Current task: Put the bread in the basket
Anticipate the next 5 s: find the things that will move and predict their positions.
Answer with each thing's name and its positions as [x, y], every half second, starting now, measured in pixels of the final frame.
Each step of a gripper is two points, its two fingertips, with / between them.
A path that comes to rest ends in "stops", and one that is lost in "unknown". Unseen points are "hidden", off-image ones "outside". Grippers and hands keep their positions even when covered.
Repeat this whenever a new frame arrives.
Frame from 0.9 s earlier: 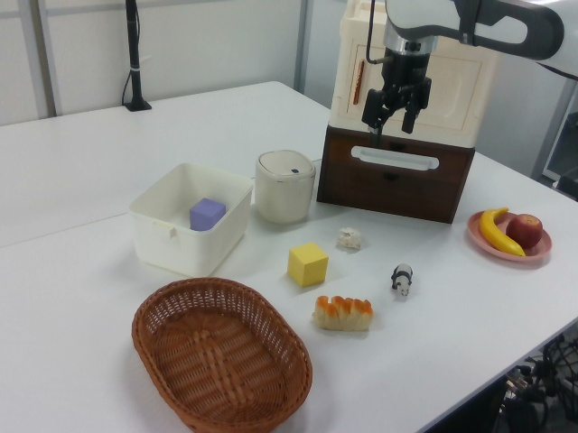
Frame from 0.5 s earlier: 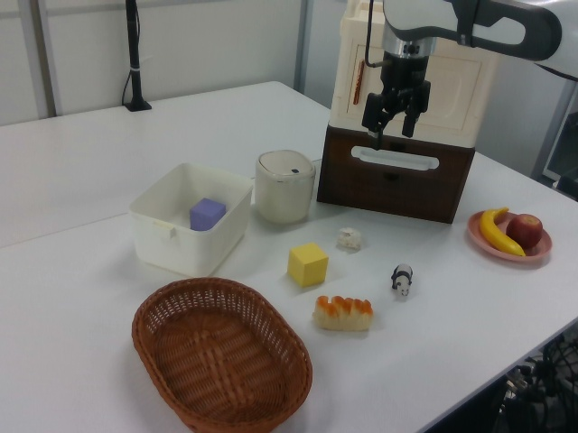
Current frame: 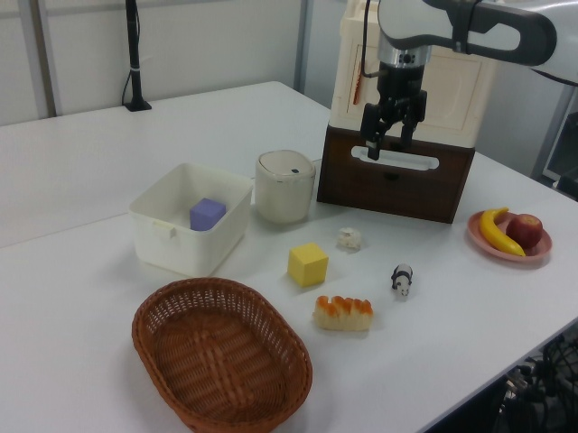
bread with orange top: [343, 314] [343, 314] [343, 314] [343, 314] [343, 314] [341, 310] [324, 274] [282, 265] [267, 334] [253, 368] [250, 373]
gripper: [405, 146]/[375, 158] [380, 189]/[364, 210] [372, 249]/[373, 276] [364, 276]/[367, 304] [359, 298]/[361, 326] [355, 306]/[355, 314] [337, 272]/[336, 275] [295, 263]/[294, 267] [269, 296]/[266, 308] [269, 270]/[257, 311] [321, 204]/[297, 234]

